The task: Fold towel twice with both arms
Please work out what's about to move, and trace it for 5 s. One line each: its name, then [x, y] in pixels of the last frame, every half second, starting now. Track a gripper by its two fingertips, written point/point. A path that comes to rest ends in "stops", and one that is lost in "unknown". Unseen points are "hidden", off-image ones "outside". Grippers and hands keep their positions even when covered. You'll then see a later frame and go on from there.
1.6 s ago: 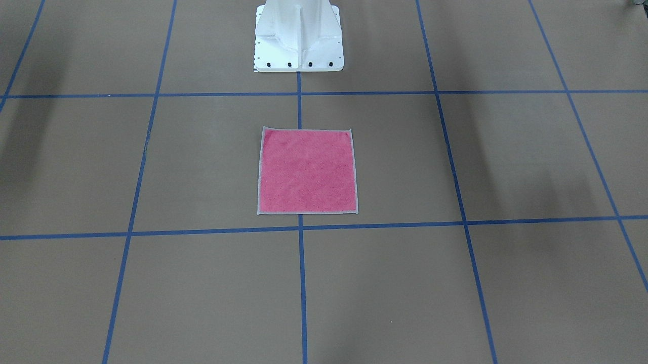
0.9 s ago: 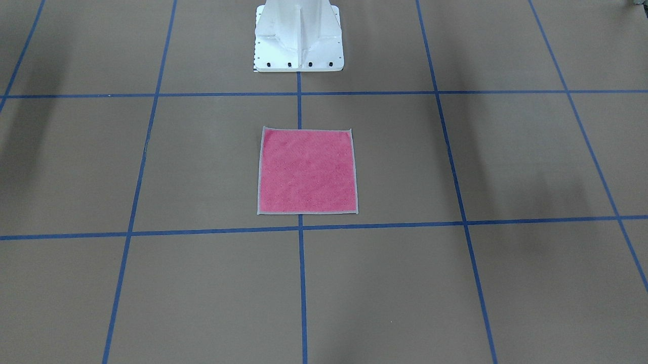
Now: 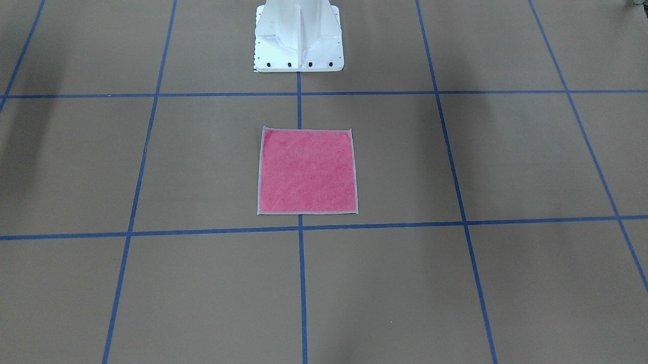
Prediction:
robot's left gripper: outside outside outside/[612, 146] [543, 164]/[505, 150] [466, 147]/[432, 140] [410, 132]/[379, 128] [374, 121]/[346, 120] [367, 121]/[340, 120] stops
robot's right gripper: outside outside outside outside [44, 130]/[11, 130] [140, 135]/[117, 129] [204, 134]/[187, 125] [251, 137]/[238, 125] [266, 139]/[256, 130] [269, 133]/[259, 124] [269, 130]/[259, 121]

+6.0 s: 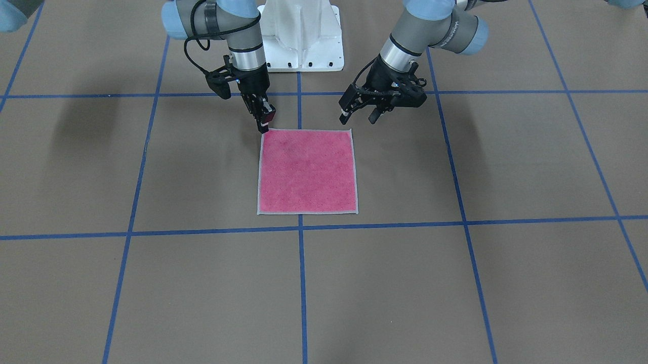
robot's left gripper: [368, 124]/[341, 125] [366, 126]/[340, 126] [359, 127]/[336, 128] [351, 132]/[335, 133] [351, 135]/[338, 136] [352, 136]/[340, 137] [350, 136]/[342, 137] [347, 134]/[340, 134] stops

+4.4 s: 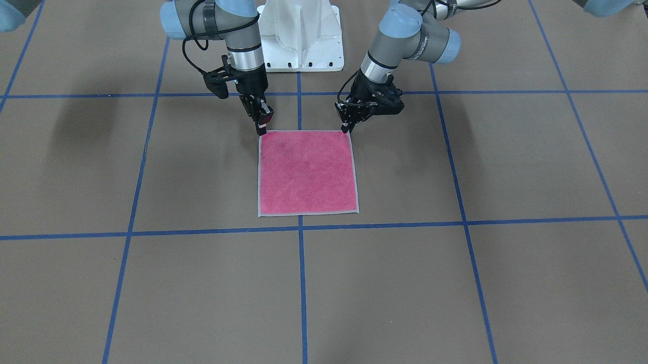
pink and grey towel: [308, 173] [305, 163] [301, 154] [299, 150] [299, 155] [299, 161] [299, 168] stops
robot's left gripper: [346, 133]/[342, 134] [343, 133]/[343, 133] [339, 120]/[339, 120] [338, 112]/[338, 112] [335, 120]/[335, 120] [334, 140]/[334, 140] [340, 154]/[340, 154] [338, 163]/[338, 163] [340, 167]/[340, 167] [341, 171]/[340, 172] [356, 176]/[330, 179]
robot's right gripper: [260, 134]/[260, 134] [260, 134]/[260, 134] [259, 118]/[259, 118] [258, 104]/[258, 104] [252, 125]/[252, 125] [251, 138]/[251, 138] [249, 148]/[249, 148] [251, 153]/[251, 153] [249, 161]/[249, 161] [249, 169]/[246, 166] [256, 175]/[235, 161]

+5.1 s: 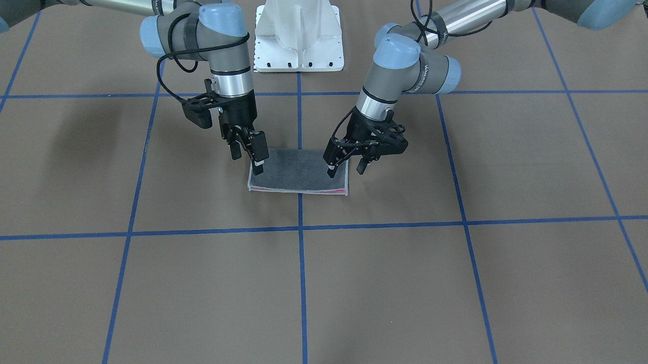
robot's left gripper: [358, 174]/[328, 177] [359, 161]/[329, 162] [357, 156]/[329, 157] [354, 152]/[327, 153] [350, 154]/[326, 157] [347, 156]/[326, 159] [345, 158]/[327, 160] [342, 159]/[330, 161] [341, 160]/[333, 161] stops
robot's right gripper: [254, 176]/[232, 161] [220, 193]/[190, 179] [138, 208]/[94, 200] [54, 206]/outside [32, 203]/outside stops

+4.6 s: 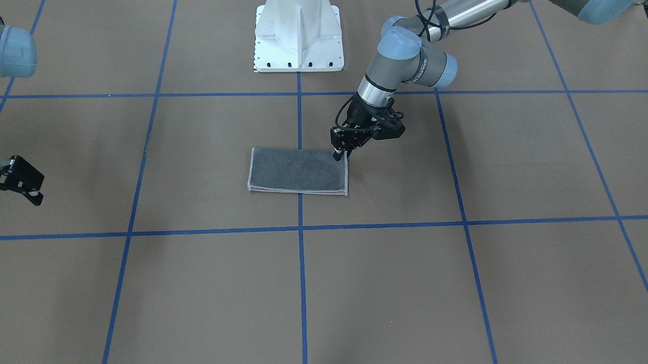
pink and grey towel: [299, 171] [299, 171] [299, 171] [299, 171] [299, 171] [310, 172] [326, 173] [348, 176] [355, 177] [345, 177] [335, 177]
robot's left gripper: [342, 160]/[334, 161] [342, 161]/[336, 162] [343, 161]/[336, 161] [342, 160]/[337, 160] [342, 160]/[338, 160] [343, 160]/[342, 160] [357, 162]/[357, 162] [395, 161]/[395, 162] [368, 160]/[368, 160] [323, 163]/[323, 163] [310, 166]/[309, 166]

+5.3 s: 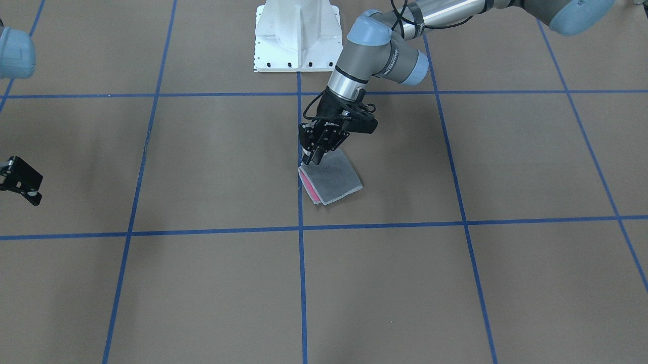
robot's left gripper: [309, 166]/[307, 166] [324, 154]/[295, 152] [378, 144]/[342, 139] [485, 156]/[445, 146] [611, 155]/[566, 143] outside/[645, 133] outside outside stops
robot's right gripper: [28, 203]/outside [26, 203]/outside outside outside outside outside stops

